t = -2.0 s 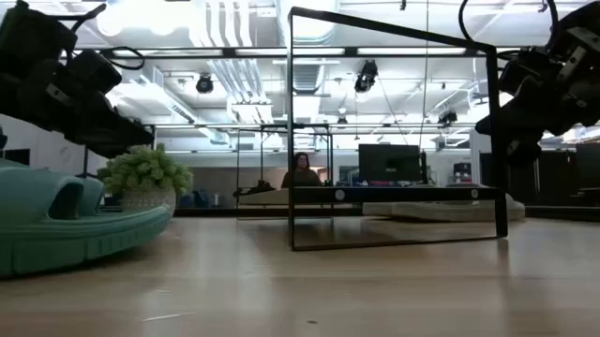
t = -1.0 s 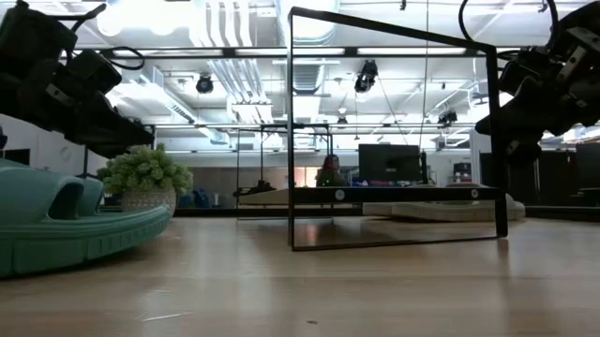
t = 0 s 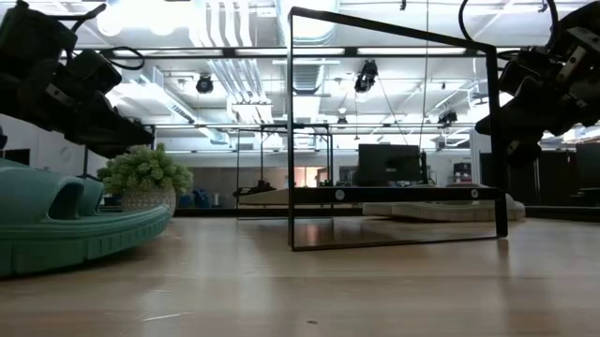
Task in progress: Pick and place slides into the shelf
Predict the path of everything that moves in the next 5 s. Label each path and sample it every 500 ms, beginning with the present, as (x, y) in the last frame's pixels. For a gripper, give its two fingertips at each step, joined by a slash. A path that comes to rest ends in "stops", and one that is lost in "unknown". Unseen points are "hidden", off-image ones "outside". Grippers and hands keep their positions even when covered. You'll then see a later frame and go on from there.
robot's left gripper: (145, 146)/(145, 146) (145, 146)/(145, 146) (145, 145)/(145, 145) (153, 6)/(153, 6) outside outside (204, 11)/outside outside outside outside outside
robot's right gripper: (476, 130)/(476, 130) (476, 130)/(476, 130) (469, 116)/(469, 116) (452, 42)/(452, 42) outside/(457, 2) outside outside outside/(444, 0) (423, 1)/(427, 22) (422, 21)/(431, 35) (421, 62)/(433, 66)

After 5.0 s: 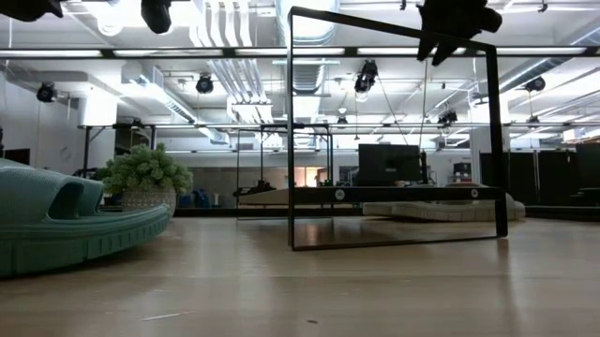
beige slide sandal: (457, 203) (457, 203) (457, 203) (457, 203) (457, 203) (458, 203) (459, 202) (461, 194) (454, 167) (432, 128) (420, 107)
robot's right gripper: (421, 62)/(433, 66) (445, 98)/(458, 94) (443, 125)/(454, 118) (459, 156)/(469, 146) (452, 175)/(463, 166) (474, 191)/(483, 181) (477, 188)/(481, 184) (486, 179)/(486, 179) (469, 148)/(469, 148) (451, 111)/(451, 111) (445, 102)/(445, 102)

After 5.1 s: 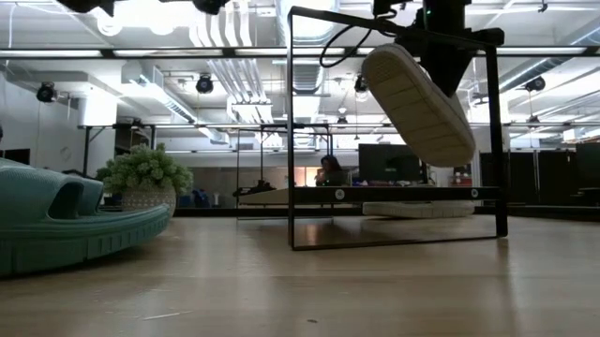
beige slide sandal: (420, 106) (412, 95) (386, 59) (364, 43) (338, 29) (329, 21) (323, 14) (323, 12) (322, 9) (314, 9) (306, 9)
robot's left gripper: outside outside outside outside outside outside outside (252, 10)/outside (249, 23)/outside (250, 17)/outside (250, 13)/outside
robot's right gripper: (446, 102)/(446, 102) (440, 90)/(440, 90) (418, 60)/(418, 60) (388, 50)/(388, 50) (354, 36)/(354, 36) (323, 12)/(323, 12) (321, 9)/(321, 9) (320, 7)/(320, 7) (317, 4)/(317, 4) (305, 1)/(305, 1) (297, 0)/(297, 0)

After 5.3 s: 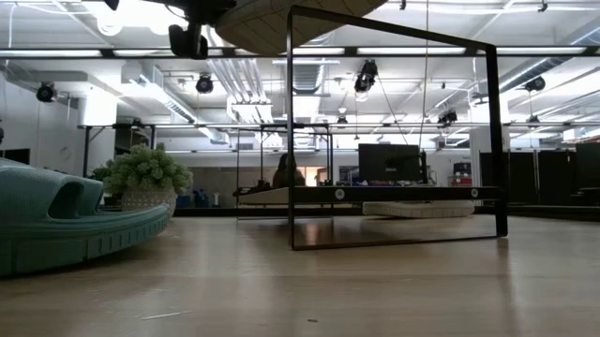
beige slide sandal: (302, 9) (303, 10) (303, 12) (298, 25) (293, 50) (293, 72) (293, 95) (288, 112) (283, 130) (280, 145) (279, 156)
robot's left gripper: (251, 3)/outside (252, 1)/(252, 1) outside (254, 8)/(254, 8) (254, 20)/(254, 20) (277, 40)/(277, 40) (272, 66)/(272, 66) (273, 94)/(273, 94) (259, 113)/(259, 113) (264, 119)/(264, 119) (262, 131)/(262, 131)
robot's right gripper: outside outside (303, 5)/(302, 3) (336, 8)/(336, 4) outside (388, 9)/(391, 9) (393, 7)/(396, 8) stops

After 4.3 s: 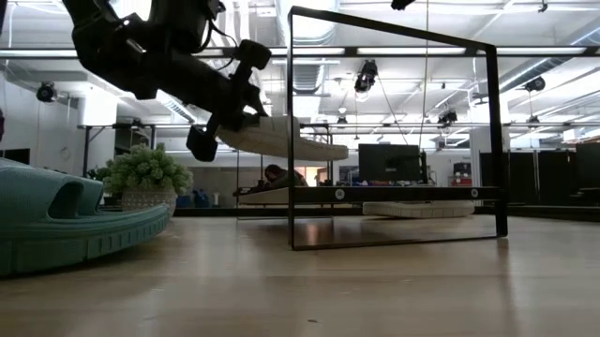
beige slide sandal: (280, 140) (280, 151) (279, 162) (279, 170) (280, 173) (281, 174) (282, 174) (283, 168) (283, 168) (279, 182) (277, 185)
robot's left gripper: (260, 114)/(260, 114) (264, 123)/(264, 123) (259, 136)/(259, 136) (258, 142)/(258, 142) (258, 144)/(258, 144) (257, 148)/(259, 144) (257, 150)/(267, 136) (255, 135)/(267, 113) (251, 136)/(264, 115) (240, 134)/(254, 114) (269, 97)/(277, 72)

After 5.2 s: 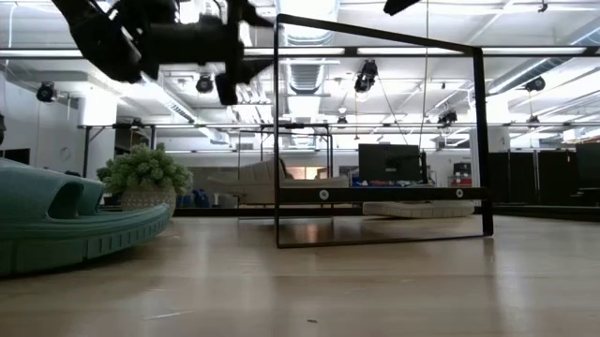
beige slide sandal: (418, 204) (418, 204) (418, 204) (418, 204) (418, 204) (418, 204) (418, 204) (418, 204) (423, 202) (417, 168) (412, 106)
robot's left gripper: (272, 56)/(275, 28) outside outside outside outside outside outside outside outside outside outside
robot's right gripper: (387, 13)/(390, 15) (388, 39)/(391, 43) (401, 99)/(406, 102) (406, 129)/(412, 131) (409, 160)/(420, 162) (412, 176)/(420, 173) (418, 186)/(424, 181) (427, 190)/(432, 185) (436, 187)/(437, 187) (433, 156)/(433, 156) (427, 103)/(427, 103)

